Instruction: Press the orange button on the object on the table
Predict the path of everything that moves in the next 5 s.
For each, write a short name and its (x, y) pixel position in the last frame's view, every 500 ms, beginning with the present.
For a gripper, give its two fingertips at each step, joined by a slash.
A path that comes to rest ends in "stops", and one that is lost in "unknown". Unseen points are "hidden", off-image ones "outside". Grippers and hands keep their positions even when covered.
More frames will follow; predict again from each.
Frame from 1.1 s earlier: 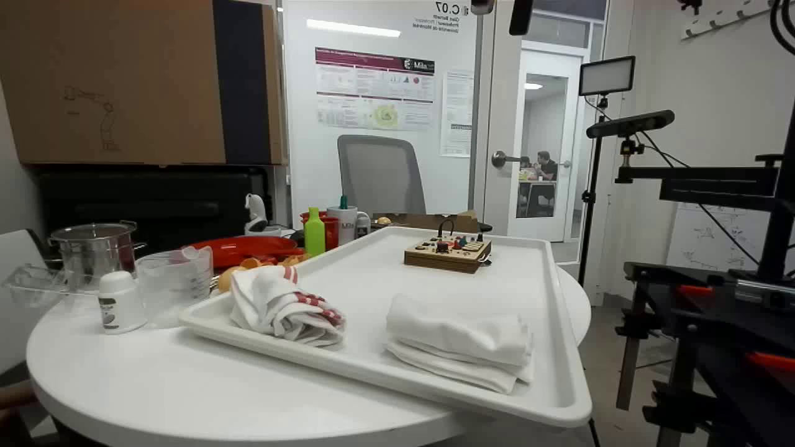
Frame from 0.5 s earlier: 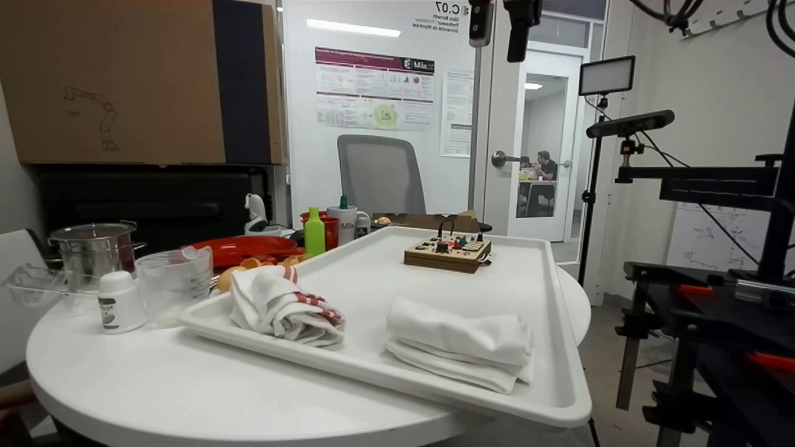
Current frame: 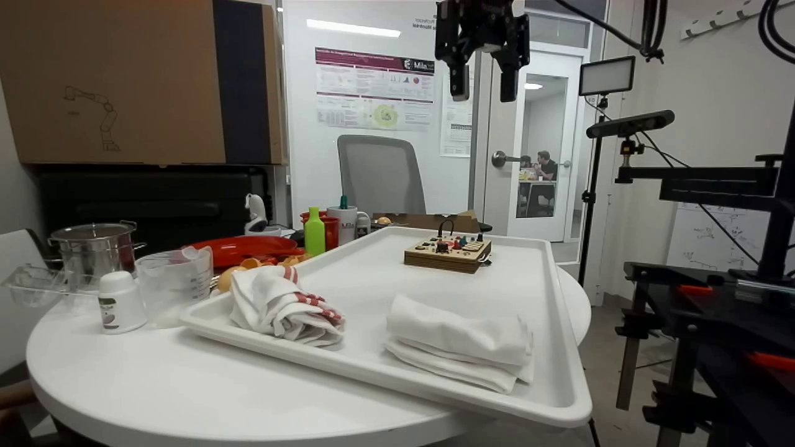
gripper: (506, 102)/(461, 101) (504, 107)/(465, 106) (508, 142)/(486, 143) (501, 167)/(475, 171) (496, 168)/(469, 172) (486, 183)/(458, 186) (477, 197)/(448, 201) (474, 196)/(446, 201) (485, 202)/(456, 206) (475, 215)/(458, 216) (462, 221)/(462, 221)

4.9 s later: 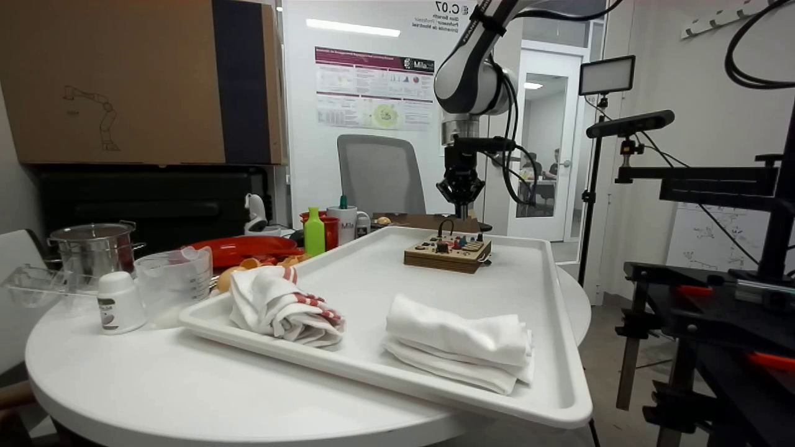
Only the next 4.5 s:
gripper: (462, 221)/(462, 221) (461, 226)/(461, 226) (458, 228)/(458, 228) (458, 230)/(458, 230) (458, 231)/(457, 231) (459, 236)/(458, 236) (458, 237)/(458, 237) (459, 238)/(459, 238) (457, 229)/(457, 229) (453, 193)/(452, 193)

